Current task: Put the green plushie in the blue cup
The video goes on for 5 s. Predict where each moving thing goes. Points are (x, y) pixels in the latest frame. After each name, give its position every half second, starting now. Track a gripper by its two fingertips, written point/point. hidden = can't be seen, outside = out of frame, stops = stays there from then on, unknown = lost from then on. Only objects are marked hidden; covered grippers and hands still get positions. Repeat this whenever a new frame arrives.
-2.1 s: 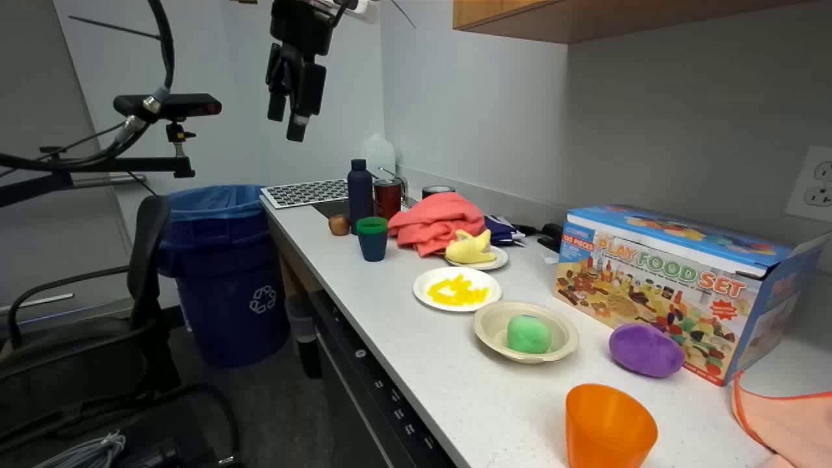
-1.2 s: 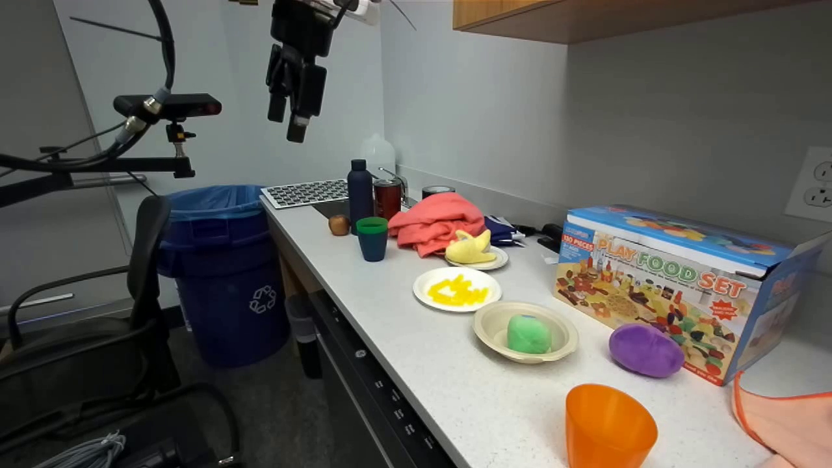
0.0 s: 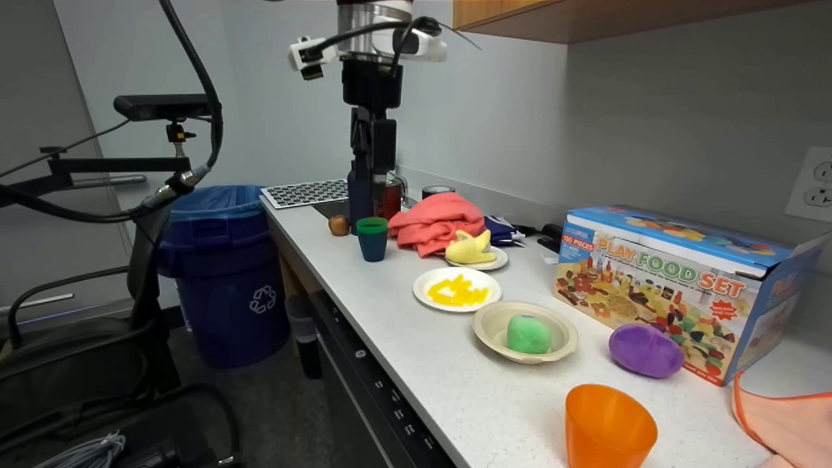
green plushie: (528, 335) (528, 335) (528, 335) (528, 335) (528, 335) (528, 335) (528, 335) (529, 333) (525, 316) (495, 262) (449, 220)
gripper: (379, 198)/(365, 181) (420, 219)/(405, 202) (423, 227)/(408, 210) (482, 282)/(464, 261) (529, 330)/(510, 302) (533, 324)/(517, 296) (536, 341)/(521, 313) (532, 346)/(520, 322) (534, 321)/(529, 312) (502, 254)/(500, 250) (447, 216)/(444, 212)

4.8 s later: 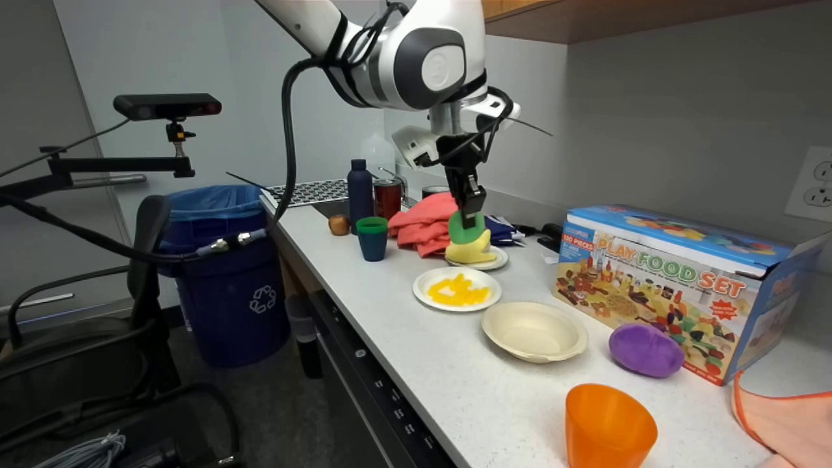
green plushie: (465, 227) (425, 208) (405, 200) (392, 199) (399, 201) (411, 204) (415, 205) (415, 205) (412, 205) (394, 204) (368, 206)
gripper: (469, 226)/(466, 223) (425, 205)/(422, 202) (409, 198)/(406, 195) (396, 197)/(392, 194) (410, 202)/(405, 200) (419, 205)/(414, 203) (420, 205)/(415, 203) (420, 205)/(415, 203) (419, 206)/(413, 204) (396, 204)/(390, 202) (368, 204)/(362, 202)

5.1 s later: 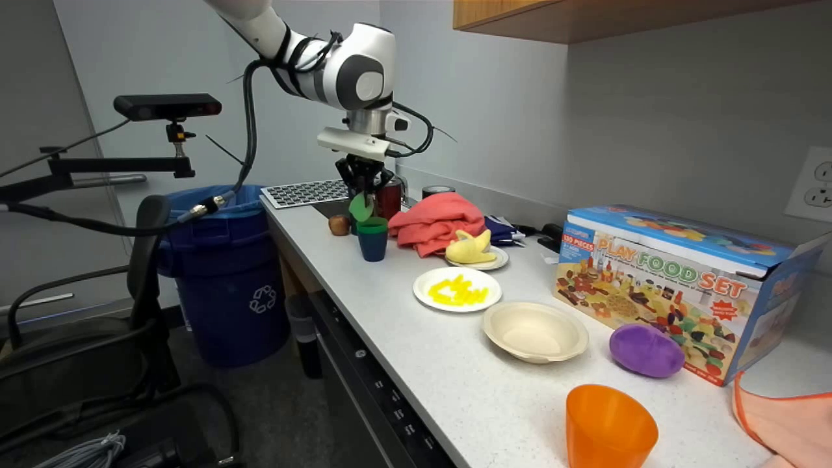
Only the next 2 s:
gripper: (366, 205)/(361, 204) (370, 205)/(364, 204) (374, 210)/(360, 207) (385, 203)/(353, 196) (381, 188)/(347, 181)

